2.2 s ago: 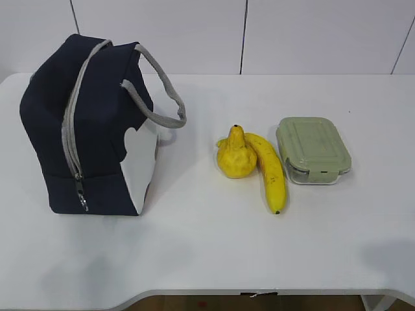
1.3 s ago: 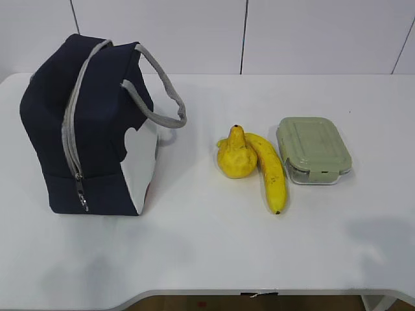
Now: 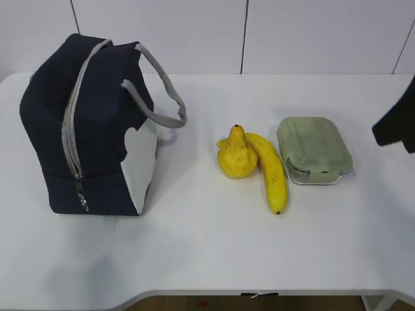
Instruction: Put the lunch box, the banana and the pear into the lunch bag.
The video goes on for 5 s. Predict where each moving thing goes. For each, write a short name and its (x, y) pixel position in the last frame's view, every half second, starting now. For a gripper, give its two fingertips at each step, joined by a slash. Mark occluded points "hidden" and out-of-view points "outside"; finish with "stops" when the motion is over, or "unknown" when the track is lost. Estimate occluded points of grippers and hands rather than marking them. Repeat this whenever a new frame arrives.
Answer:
robot's right gripper: (379, 137)/(405, 144) (377, 123)/(395, 136) (367, 129)/(385, 142) (360, 112)/(382, 128) (359, 122)/(381, 133) (342, 135)/(361, 149) (331, 134)/(348, 149) (326, 134)/(341, 149) (325, 135)/(339, 149) (325, 137)/(338, 150) (325, 138)/(337, 149)

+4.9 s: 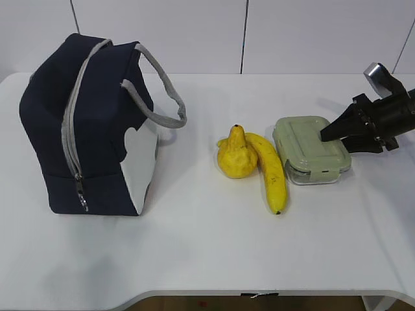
green-lidded lunch box: (312, 150) (312, 150) (311, 150) (311, 150) (313, 148) (317, 144) (316, 127) (302, 103) (247, 77) (194, 46) (151, 30)
robot's left gripper: outside outside outside outside outside outside outside outside outside outside outside/(7, 62)
robot's right gripper: (325, 138)/(337, 149) (325, 139)/(337, 149) (326, 139)/(336, 149) (326, 139)/(336, 148) (329, 136)/(340, 146) (331, 131)/(342, 142) (330, 119)/(340, 131) (322, 90)/(332, 104) (263, 64)/(272, 81) (216, 32)/(223, 55) (168, 3)/(177, 27)

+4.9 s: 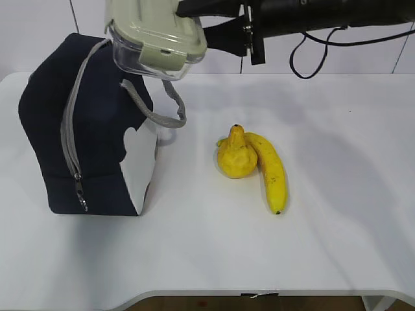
navy lunch bag: (91, 127) (91, 127) (95, 121) (84, 111) (75, 109) (90, 117) (101, 121) (103, 123) stops
green-lidded lunch box: (156, 34) (136, 19) (125, 23) (133, 54) (140, 94) (135, 104) (130, 118) (128, 126) (126, 128) (123, 128) (121, 129)
robot's left gripper: outside (24, 80)/(45, 77) (46, 78)/(47, 78) (50, 41)/(51, 41) (64, 41)/(64, 41) (102, 62)/(103, 62) (120, 64)/(120, 63) (121, 65)/(122, 65) (124, 71)/(124, 71) stops
robot's right gripper: (179, 12)/(188, 36) outside/(175, 17) outside/(162, 15) (159, 49)/(172, 64) (162, 88)/(174, 102) (153, 86)/(165, 101) (141, 108)/(153, 122) (144, 118)/(156, 132) (144, 123)/(157, 138) (139, 123)/(153, 141) (150, 112)/(159, 132)

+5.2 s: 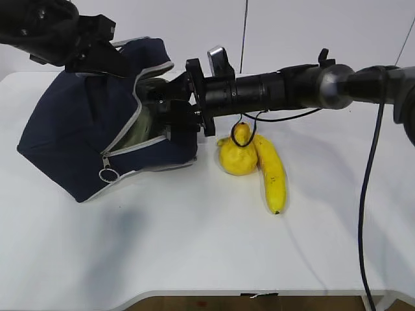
robot's right gripper: (150, 98)/(159, 119) (158, 90)/(172, 103) (198, 67)/(218, 74) (251, 67)/(274, 69) (276, 137)/(301, 137) (269, 149)/(293, 149) (264, 161)/(287, 160) (262, 171)/(284, 170) (263, 169)/(285, 168) (262, 175)/(284, 173) (265, 175)/(281, 174)

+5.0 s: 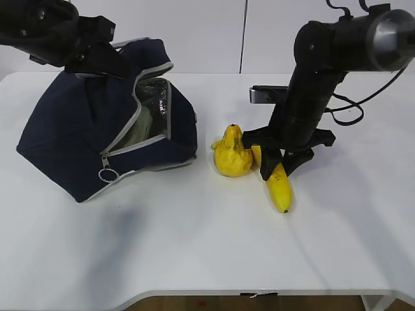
yellow banana: (267, 167) (261, 119) (220, 96) (184, 103) (162, 99) (149, 89) (143, 99) (137, 110) stops
robot's left gripper: (126, 69)/(126, 69) (124, 69)/(124, 69) (108, 63)/(109, 63) (112, 58)/(112, 58) (114, 61)/(114, 61) stops
robot's right gripper: (265, 175)/(281, 174) (263, 129)/(278, 128) (220, 107)/(235, 110) (184, 124)/(199, 129) (162, 114)/(176, 120) (151, 94)/(164, 102) (134, 99)/(147, 108) (126, 96)/(151, 114) (140, 81)/(167, 93) (164, 71)/(191, 76) (208, 56)/(238, 57)

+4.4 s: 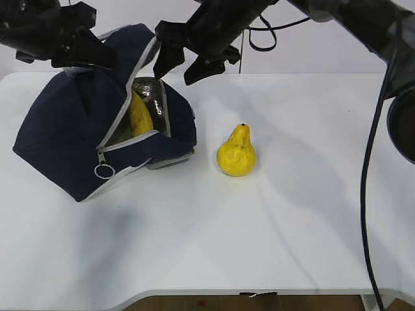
yellow pear: (237, 153) (237, 153) (237, 153) (237, 153) (237, 153) (237, 153) (237, 153) (237, 153) (235, 148) (222, 125) (165, 101)
robot's left gripper: (113, 60)/(113, 60) (112, 62)/(112, 62) (112, 65)/(112, 65) (113, 66)/(113, 66) (113, 66)/(113, 66) (113, 68)/(113, 68) (113, 68)/(114, 68) (113, 68)/(114, 68) (113, 68)/(114, 68) (104, 77)/(104, 77) (78, 62)/(78, 62)
robot's right gripper: (159, 74)/(185, 80) (199, 51)/(229, 54) (236, 101)/(266, 98) (231, 120)/(259, 116) (232, 126)/(259, 120) (231, 134)/(257, 129) (229, 142)/(255, 137) (229, 139)/(251, 135) (233, 139)/(249, 137) (222, 105)/(238, 103) (167, 77)/(183, 81)

